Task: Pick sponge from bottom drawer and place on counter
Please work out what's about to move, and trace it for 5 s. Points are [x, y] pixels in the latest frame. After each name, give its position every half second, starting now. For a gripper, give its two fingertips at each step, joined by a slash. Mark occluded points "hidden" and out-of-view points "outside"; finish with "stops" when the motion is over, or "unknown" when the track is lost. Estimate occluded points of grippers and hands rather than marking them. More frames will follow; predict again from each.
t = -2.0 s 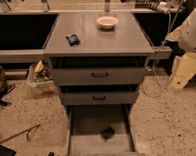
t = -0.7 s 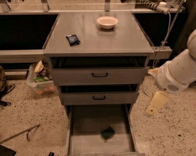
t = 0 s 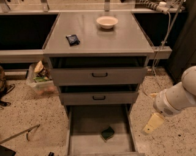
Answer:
robot gripper: [150, 95]/[144, 133] [149, 97]/[143, 135] [142, 104]/[136, 140] [135, 112]/[128, 145] [130, 117]/[123, 148] [121, 112]/[118, 141] [118, 107]/[115, 134] [119, 107]/[117, 132] [117, 108]/[116, 132] [113, 110]/[114, 134] [109, 112]/[112, 136]

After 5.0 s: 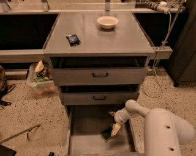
green and yellow sponge: [107, 134] [107, 134] [107, 134] [107, 134] [107, 134] [107, 134] [107, 135] [107, 135] [107, 134] [111, 132] [114, 130]
robot gripper: [109, 112]/[112, 136] [109, 116]/[112, 139] [108, 120]/[113, 142] [108, 123]/[113, 144] [108, 124]/[112, 145] [107, 125]/[111, 144] [107, 126]/[109, 140] [107, 127]/[108, 139] [107, 127]/[109, 137] [111, 125]/[113, 136] [114, 124]/[117, 135]

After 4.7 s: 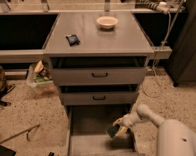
green and yellow sponge: [113, 131] [114, 130] [113, 120] [112, 108] [112, 96] [111, 82] [109, 69] [107, 53] [103, 38] [100, 29] [100, 31]
robot gripper: [113, 125]/[116, 136] [114, 123]/[117, 134] [113, 113]/[117, 125] [112, 100]/[116, 112] [112, 87]/[116, 101] [110, 72]/[115, 87] [108, 58]/[114, 74] [106, 42]/[112, 59] [101, 28]/[107, 44] [98, 20]/[103, 35] [99, 22]/[102, 38]

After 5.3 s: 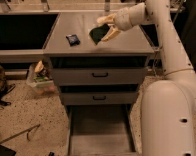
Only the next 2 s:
green and yellow sponge: [99, 34] [100, 37] [100, 38] [100, 39] [100, 40]
robot gripper: [100, 24]/[102, 41] [101, 28]/[103, 43] [101, 30]/[103, 44] [101, 31]/[102, 45] [101, 32]/[101, 45]

